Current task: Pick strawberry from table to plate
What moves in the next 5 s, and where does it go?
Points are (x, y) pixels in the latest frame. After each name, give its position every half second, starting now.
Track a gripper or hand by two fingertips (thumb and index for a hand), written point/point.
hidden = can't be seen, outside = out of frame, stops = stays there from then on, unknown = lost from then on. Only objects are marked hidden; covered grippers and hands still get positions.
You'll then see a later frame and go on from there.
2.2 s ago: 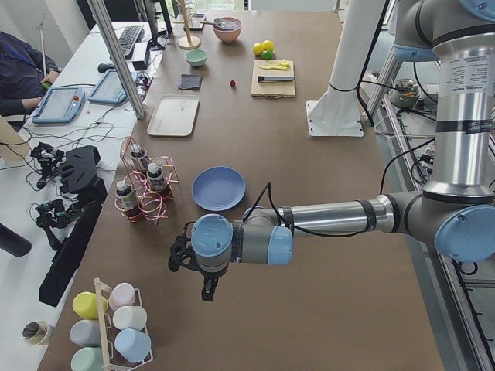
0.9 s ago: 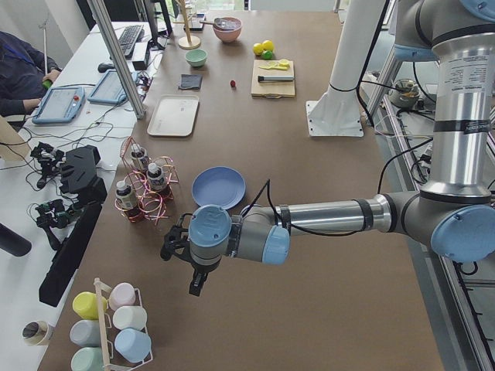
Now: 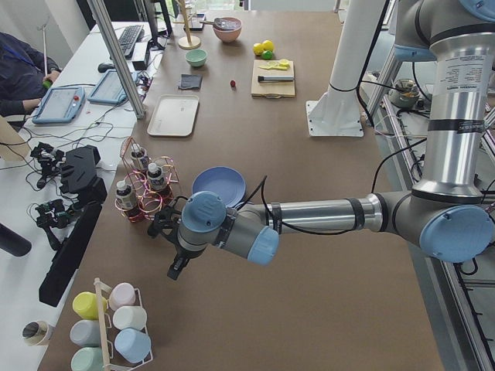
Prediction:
blue plate: (218, 188) (218, 188) (218, 188) (218, 188) (218, 188) (218, 187) (219, 184) (218, 166) (218, 147) (225, 131) (233, 116)
robot's left gripper: (175, 270)/(191, 245) (156, 233)/(174, 211) (174, 214)/(183, 192) (190, 202)/(195, 181) (199, 211)/(204, 192) (208, 216)/(211, 199) (213, 211)/(215, 204) (211, 196)/(212, 194) (216, 165)/(216, 164) (227, 137)/(227, 136) (236, 127)/(236, 126)
robot's right gripper: (238, 4)/outside (229, 8)/(227, 3) (225, 32)/(224, 27) (230, 63)/(231, 57) (231, 67)/(231, 62) (228, 64)/(229, 59) stops

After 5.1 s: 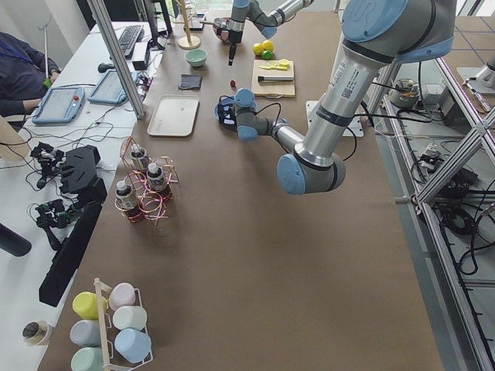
red strawberry: (233, 83) (233, 83) (233, 83) (233, 83) (233, 83) (232, 84) (231, 84) (232, 89) (235, 98) (236, 104) (236, 108)
robot's left gripper: (236, 128)/(236, 127) (229, 134)/(229, 123) (226, 137)/(226, 120) (204, 161)/(205, 141) (188, 205)/(193, 181) (190, 220)/(196, 196) (193, 224)/(198, 199) (194, 232)/(199, 207) (197, 262)/(199, 234) (199, 269)/(202, 240) (199, 269)/(202, 240)
robot's right gripper: (228, 65)/(229, 59) (232, 70)/(233, 64) (231, 77)/(232, 69) (229, 80)/(231, 73) (229, 84)/(231, 76) (230, 86)/(232, 79) (230, 85)/(231, 82) (228, 87)/(229, 84) (232, 98)/(233, 95) (236, 108)/(237, 104) (234, 114)/(236, 110)

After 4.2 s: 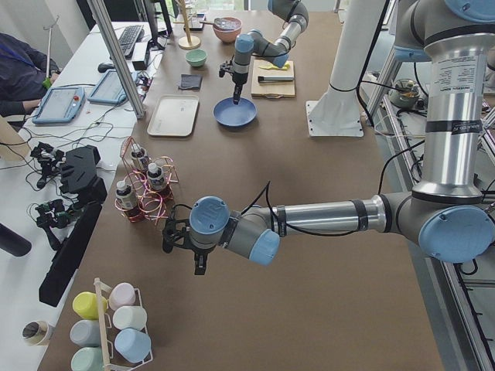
red strawberry: (236, 101) (236, 105) (236, 109) stops
robot's left gripper: (199, 267)/(201, 239) (199, 269)/(202, 240) (199, 269)/(202, 240) (199, 269)/(202, 240) (199, 267)/(202, 239) (199, 263)/(202, 235) (201, 280)/(204, 250) (204, 306)/(209, 275) (206, 309)/(211, 277) (208, 294)/(210, 264) (211, 294)/(212, 263)
robot's right gripper: (233, 103)/(235, 99) (236, 111)/(237, 107) (234, 114)/(235, 110) (231, 113)/(234, 105) (216, 93)/(219, 84) (204, 43)/(204, 35) (215, 8)/(214, 0) (236, 1)/outside (240, 2)/outside stops

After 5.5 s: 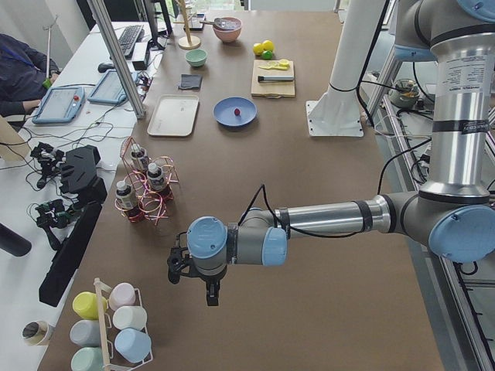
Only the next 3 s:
hand on the left: (41, 100)/(39, 104) (41, 99)/(39, 104) (41, 99)/(39, 103) (42, 96)/(42, 99) (45, 88)/(49, 86) (44, 90)/(47, 88) (43, 91)/(46, 90)

